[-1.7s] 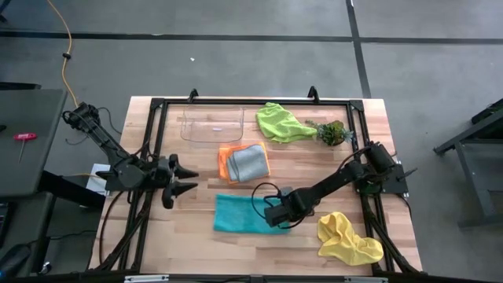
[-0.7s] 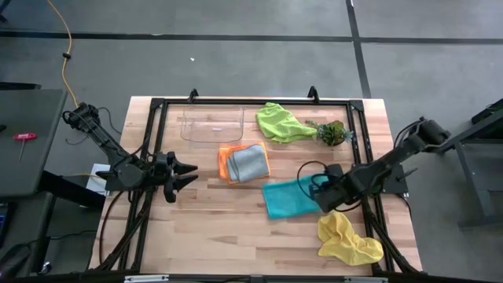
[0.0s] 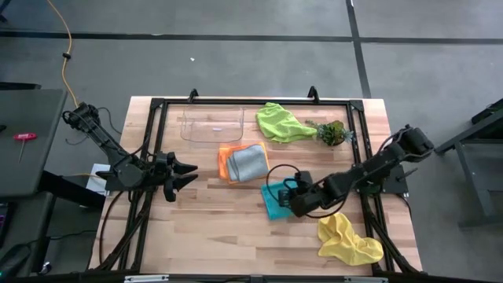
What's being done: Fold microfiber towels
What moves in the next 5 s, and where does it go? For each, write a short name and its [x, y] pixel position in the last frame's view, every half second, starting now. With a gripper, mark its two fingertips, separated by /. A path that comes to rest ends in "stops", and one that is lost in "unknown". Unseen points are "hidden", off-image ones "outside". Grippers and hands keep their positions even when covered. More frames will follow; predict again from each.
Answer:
teal towel: [287, 199] [286, 199] [284, 200] [284, 200] [284, 200] [284, 200] [285, 198] [283, 187] [266, 170] [230, 167] [242, 167]
robot's left gripper: [198, 168]/[198, 176] [197, 167]/[198, 175] [197, 167]/[198, 175] [197, 168]/[198, 175] [197, 167]/[198, 174] [197, 168]/[198, 174] [197, 168]/[198, 174] [196, 164]/[195, 171] [186, 151]/[184, 158] stops
robot's right gripper: [286, 196]/[286, 196] [281, 197]/[281, 197] [276, 199]/[282, 199] [305, 193]/[315, 190] [294, 198]/[302, 196] [294, 199]/[303, 197] [298, 196]/[298, 196] [296, 184]/[296, 184] [266, 167]/[266, 167] [233, 166]/[233, 166] [254, 162]/[254, 162]

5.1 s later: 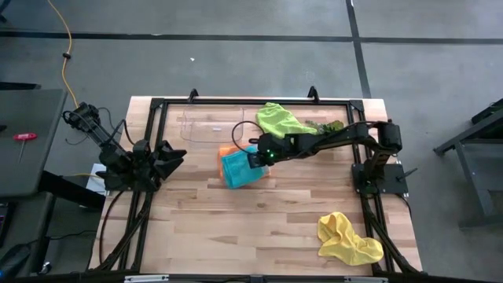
yellow towel: [347, 241] [347, 241] [347, 241] [347, 241] [333, 232] [319, 223] [294, 213] [279, 201] [277, 197] stops
robot's left gripper: [186, 153]/[183, 160] [186, 153]/[183, 160] [187, 152]/[185, 160] [187, 148]/[186, 155] [187, 148]/[186, 155] [186, 147]/[186, 153] [202, 171]/[202, 181] [235, 189]/[237, 200] [264, 195]/[265, 206] [262, 185]/[264, 194] [260, 181]/[261, 190]
robot's right gripper: [255, 162]/[255, 162] [263, 156]/[271, 153] [299, 204]/[307, 195] [333, 226]/[343, 223] [330, 221]/[339, 219] [312, 208]/[312, 208] [277, 198]/[277, 198] [267, 184]/[267, 184] [266, 181]/[266, 181] [264, 180]/[264, 180] [263, 175]/[263, 175]

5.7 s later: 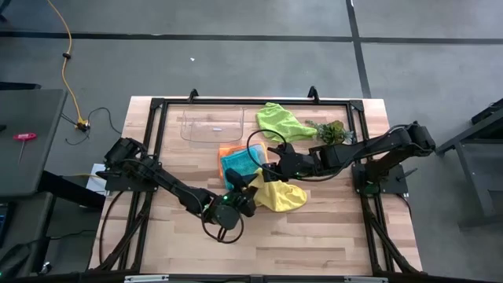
robot's left gripper: [258, 174]/[260, 182] [258, 173]/[261, 181] [260, 182]/[260, 184] [261, 186]/[261, 187] [257, 185]/[257, 185] [249, 177]/[249, 177] [250, 170]/[250, 170] [249, 157]/[249, 157] stops
robot's right gripper: [263, 173]/[263, 173] [263, 173]/[263, 173] [263, 172]/[263, 172] [265, 174]/[266, 174] [303, 177]/[311, 170] [285, 201]/[288, 193] [274, 219]/[276, 208] [255, 219]/[256, 208] [244, 208]/[247, 198] [243, 204]/[245, 198] [243, 202]/[244, 198]

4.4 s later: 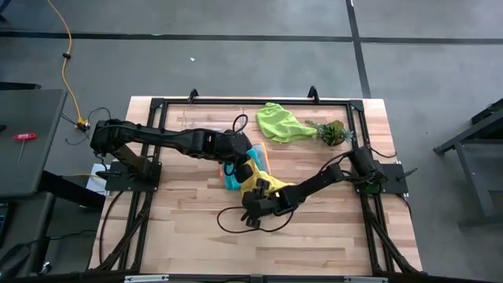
yellow towel: [267, 187] [267, 187] [267, 186] [262, 184] [257, 192] [257, 200] [259, 207] [250, 229] [247, 239] [251, 220] [252, 202]
robot's left gripper: [250, 157]/[250, 157] [250, 157]/[250, 157] [250, 156]/[250, 156] [247, 151]/[247, 151] [239, 179]/[239, 179] [224, 187]/[224, 187] [214, 195]/[214, 195] [208, 235]/[208, 235] [211, 270]/[211, 270] [220, 220]/[220, 220] [218, 155]/[218, 155]
robot's right gripper: [244, 206]/[246, 199] [243, 202]/[244, 197] [244, 201]/[245, 201] [260, 196]/[260, 196] [284, 181]/[284, 181] [291, 183]/[291, 183] [292, 199]/[292, 199] [281, 242]/[281, 242] [285, 261]/[285, 261] [296, 227]/[296, 227] [295, 177]/[295, 177]

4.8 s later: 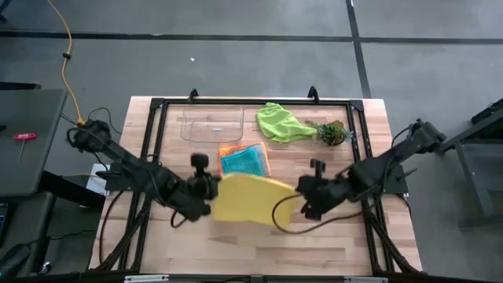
yellow towel: [253, 200] [251, 205] [250, 210] [248, 218] [246, 226] [247, 222] [247, 218] stops
robot's left gripper: [221, 178]/[221, 178] [217, 162]/[217, 162] [209, 210]/[209, 210] [203, 254]/[203, 254] [205, 245]/[205, 245] [213, 214]/[213, 214] [214, 204]/[214, 204] [214, 201]/[215, 201] [214, 200]/[215, 202] [202, 189]/[205, 200] [196, 200]/[197, 210]
robot's right gripper: [296, 191]/[296, 191] [294, 181]/[294, 181] [295, 208]/[295, 208] [285, 245]/[285, 245] [286, 247]/[286, 247] [285, 216]/[285, 216] [285, 206]/[285, 206] [284, 204]/[284, 204] [282, 206]/[286, 202] [288, 206]/[296, 196] [296, 226]/[304, 223]

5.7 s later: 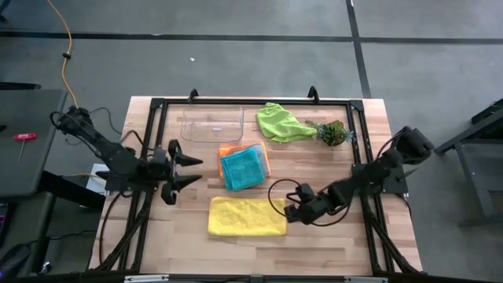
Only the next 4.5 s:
yellow towel: [248, 217] [248, 217] [248, 216] [256, 215] [287, 211] [299, 208] [294, 207] [289, 207] stops
robot's left gripper: [203, 163]/[202, 176] [196, 156]/[196, 169] [191, 152]/[192, 165] [184, 142]/[186, 155] [183, 141]/[185, 153] [181, 137]/[184, 148] stops
robot's right gripper: [286, 215]/[296, 212] [279, 218]/[289, 216] [272, 215]/[284, 214] [282, 212]/[283, 211] [318, 212]/[318, 212] [327, 204]/[327, 204] [294, 206]/[294, 206] [281, 207]/[281, 207] [279, 206]/[282, 206] [294, 197]/[303, 196]

